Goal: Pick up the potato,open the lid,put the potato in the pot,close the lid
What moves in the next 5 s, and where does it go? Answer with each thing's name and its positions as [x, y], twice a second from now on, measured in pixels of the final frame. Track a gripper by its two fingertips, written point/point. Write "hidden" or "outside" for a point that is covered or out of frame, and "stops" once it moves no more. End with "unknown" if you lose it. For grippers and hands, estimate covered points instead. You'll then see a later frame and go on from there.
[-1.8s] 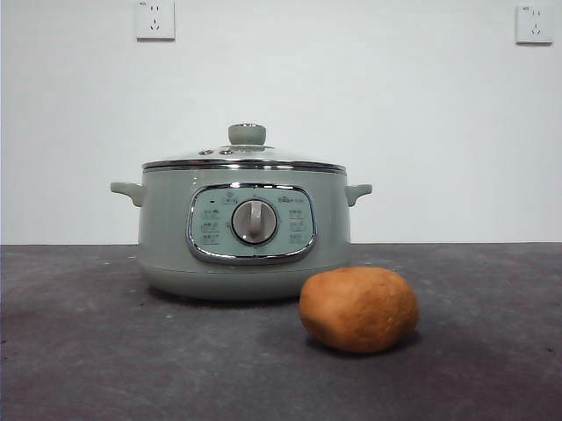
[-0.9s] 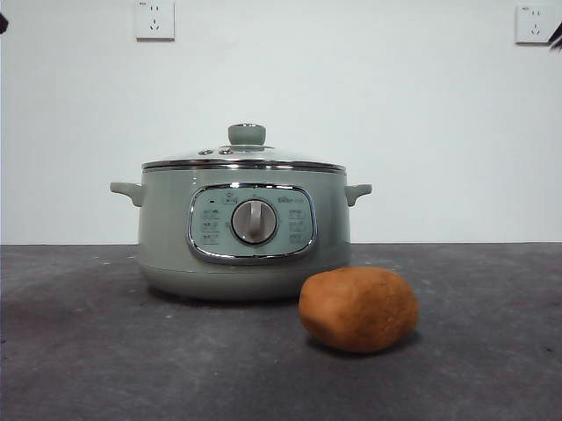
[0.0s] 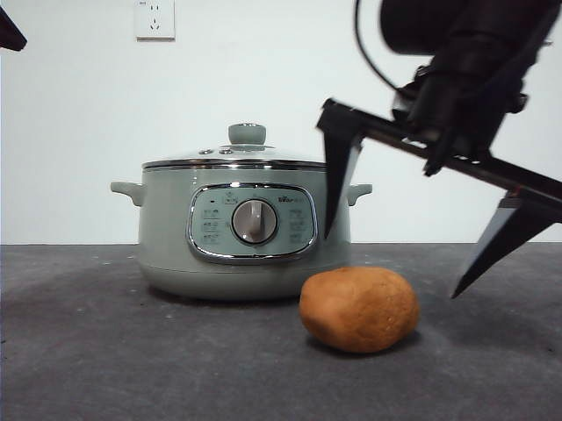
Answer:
orange-brown potato: [359, 310] [369, 312] [381, 283] [420, 126] [490, 30] [496, 23] [496, 23] [496, 23] [468, 21] [318, 89] hidden
glass pot lid with green knob: [244, 154] [244, 154] [244, 154] [244, 154] [244, 154] [244, 154] [244, 154] [244, 154] [236, 105] [143, 97] [101, 98]
left gripper: [19, 50]/[26, 41] [19, 55]/[26, 47] [20, 65]/[28, 57] [64, 83]/[72, 76] [200, 91]/[212, 85] [218, 119]/[271, 110] [220, 141]/[279, 132] [228, 140]/[265, 137] [222, 85]/[252, 83] [133, 75]/[162, 74] [92, 78]/[121, 77]
right gripper: [326, 238]/[452, 297] [333, 274]/[441, 319] [339, 276]/[432, 307] [371, 131]/[463, 140] [438, 33]/[539, 26] [444, 25]/[546, 18] [444, 25]/[546, 18] [444, 25]/[546, 18] [419, 22]/[515, 17] [285, 89]/[345, 101] [232, 191]/[288, 196]

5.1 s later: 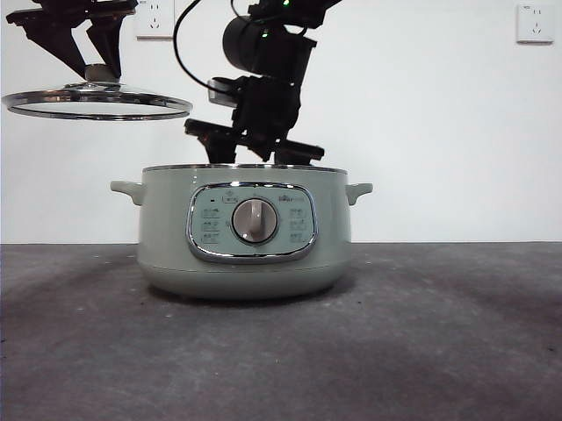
glass pot lid with green knob: [97, 98] [124, 99] [163, 100] [215, 103] [240, 124] [243, 149] [247, 154] stops
left gripper: [88, 78]/[118, 77] [111, 78]/[144, 77] [149, 75]/[182, 74] [199, 75]/[233, 73] [223, 102]/[259, 100] [228, 134]/[264, 133] [232, 138]/[265, 135] [203, 59]/[245, 51] [186, 12]/[233, 1] outside outside
right gripper: [227, 203]/[284, 208] [246, 131]/[300, 133] [258, 86]/[310, 85] outside outside outside outside outside outside outside outside

